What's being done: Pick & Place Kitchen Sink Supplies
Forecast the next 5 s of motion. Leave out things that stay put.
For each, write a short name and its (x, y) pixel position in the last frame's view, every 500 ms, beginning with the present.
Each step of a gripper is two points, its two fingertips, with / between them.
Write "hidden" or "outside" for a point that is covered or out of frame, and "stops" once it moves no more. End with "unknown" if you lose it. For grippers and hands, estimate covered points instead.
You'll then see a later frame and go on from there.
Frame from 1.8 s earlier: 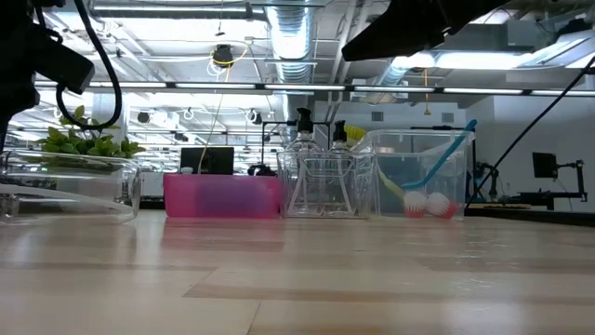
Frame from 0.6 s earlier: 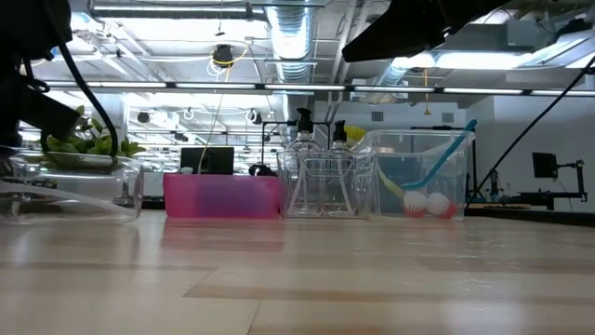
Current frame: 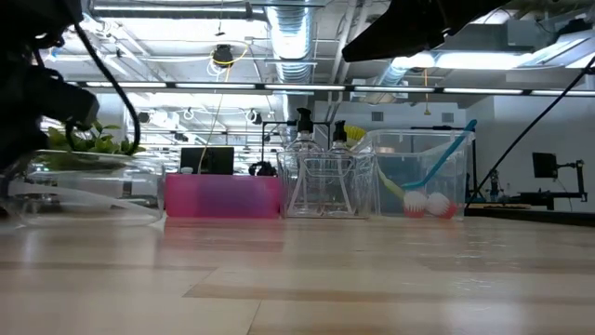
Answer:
clear soap bottle with black pump: (78, 189) (149, 171) (221, 153) (294, 167) (325, 179) (328, 182) (331, 189) (339, 192) (343, 193) stops
left gripper: (0, 205)/(4, 200) (72, 194)/(80, 189) (143, 183)/(157, 178) (215, 197)/(231, 192) (245, 207)/(261, 202) (247, 206)/(262, 201) (249, 205)/(262, 200) (254, 207)/(266, 202) (257, 208)/(268, 205) (257, 173)/(267, 169) (242, 120)/(249, 117)
right gripper: (345, 61)/(341, 50) (344, 63)/(340, 53) (343, 65)/(340, 55) (343, 68)/(340, 59) (345, 70)/(341, 61) (345, 71)/(341, 61) (345, 71)/(341, 61) (345, 73)/(342, 63) (348, 77)/(344, 66) (348, 83)/(344, 72) (339, 96)/(335, 85)

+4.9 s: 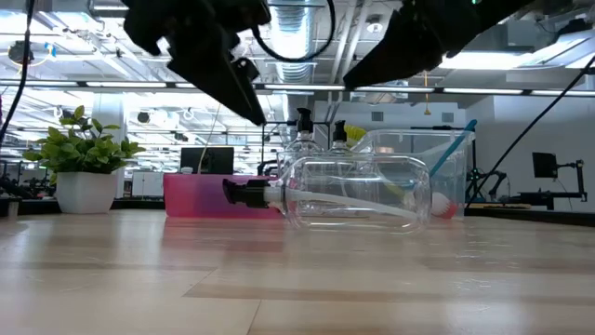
clear soap bottle with black pump: (343, 193) (344, 193) (344, 191) (345, 189) (354, 191) (363, 190) (360, 190) (357, 190) (354, 191) (379, 193) (385, 191)
left gripper: (258, 126)/(266, 122) (175, 98)/(182, 96) (113, 97)/(119, 95) (95, 119)/(102, 118) (96, 119)/(102, 118) (96, 118)/(102, 117) (96, 119)/(102, 118) stops
right gripper: (348, 89)/(343, 78) (306, 121)/(301, 114) (275, 164)/(274, 158) (263, 200)/(267, 195) (261, 204)/(267, 198) (266, 207)/(273, 202) (270, 205)/(271, 198) (274, 203)/(268, 195) (264, 177)/(284, 170) (279, 217)/(298, 207) (285, 213)/(298, 207)

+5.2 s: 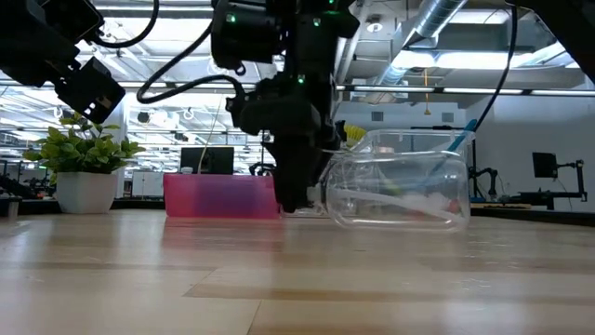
clear soap bottle with black pump: (388, 191) (373, 131) (357, 71) (342, 11) (355, 37) (366, 52) (343, 78) (335, 106) (334, 118) (335, 129) (343, 167)
right gripper: (287, 212)/(298, 207) outside outside outside (306, 11)/(313, 5) (347, 7)/(356, 4) (329, 32)/(335, 28) (318, 62)/(325, 59) (316, 76)/(324, 73) (315, 91)/(323, 88) (314, 104)/(325, 101)

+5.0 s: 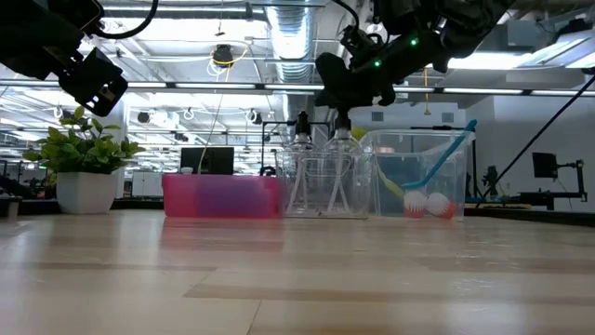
left gripper: (99, 117)/(106, 116) (105, 110)/(113, 107) (120, 89)/(118, 77) (134, 68)/(123, 48) (143, 55)/(125, 30) (146, 63)/(128, 41) (148, 75)/(130, 56) (149, 79)/(131, 61) stops
right gripper: (314, 104)/(325, 101) (313, 74)/(324, 71) (364, 62)/(374, 51) (414, 49)/(424, 31) (462, 56)/(474, 35) (462, 71)/(474, 50) stops

